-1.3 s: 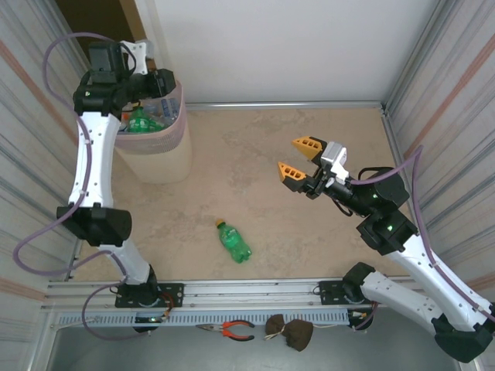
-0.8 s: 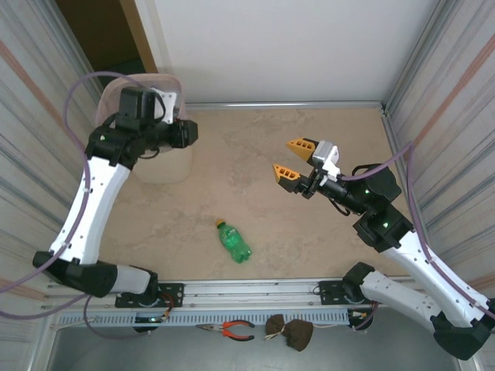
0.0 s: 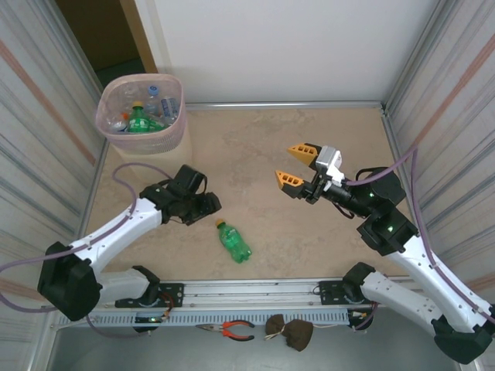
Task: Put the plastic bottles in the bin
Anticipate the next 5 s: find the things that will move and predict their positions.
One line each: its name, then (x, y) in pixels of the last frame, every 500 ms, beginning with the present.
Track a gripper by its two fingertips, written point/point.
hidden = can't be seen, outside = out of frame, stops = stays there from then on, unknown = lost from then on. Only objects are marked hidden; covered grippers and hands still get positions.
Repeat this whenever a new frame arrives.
green plastic bottle: (234, 241) (234, 241) (234, 241) (234, 237) (230, 210) (203, 165) (168, 120) (155, 98) (164, 106) (164, 113) (165, 114)
robot's left gripper: (202, 215)/(217, 208) (212, 231)/(225, 221) (218, 229)/(228, 221) (221, 225)/(227, 220) (222, 188)/(229, 186) (194, 134)/(202, 134) (153, 81)/(163, 81) (141, 65)/(150, 65) (161, 79)/(168, 79) (161, 93)/(174, 91) (149, 83)/(169, 82)

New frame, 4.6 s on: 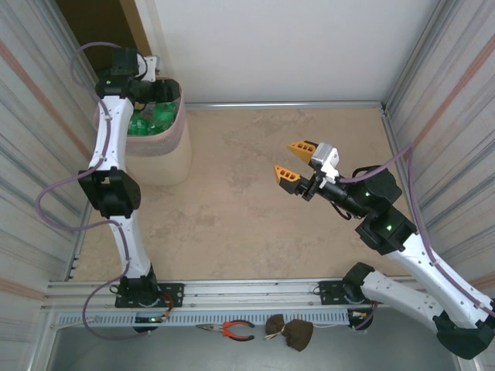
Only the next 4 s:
robot's left gripper: (160, 93)/(176, 92) (147, 84)/(167, 83) (154, 124)/(180, 126) (151, 185)/(179, 182) (142, 192)/(170, 189) (140, 182)/(166, 180) (156, 177)/(180, 180) stops
robot's right gripper: (277, 165)/(289, 147) (277, 165)/(290, 147) (293, 147)/(314, 132) (318, 157)/(348, 152) (340, 182)/(367, 186) (336, 172)/(362, 177) (330, 173)/(355, 175) stops

